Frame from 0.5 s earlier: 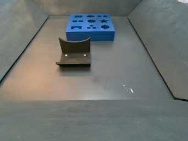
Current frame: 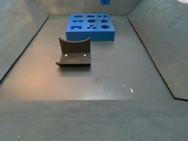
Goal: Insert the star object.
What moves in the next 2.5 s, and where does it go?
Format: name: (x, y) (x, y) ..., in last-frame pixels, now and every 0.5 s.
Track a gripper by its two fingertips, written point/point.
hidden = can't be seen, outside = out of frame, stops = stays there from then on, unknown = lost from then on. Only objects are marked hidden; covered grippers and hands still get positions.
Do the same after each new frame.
blue star peg: (105, 2) (105, 6) (105, 11) (105, 12) (105, 13) (105, 14)
robot gripper: outside outside (101, 8)/(111, 8) (101, 10)/(111, 10) (101, 12)/(111, 12) (101, 14)/(110, 14)

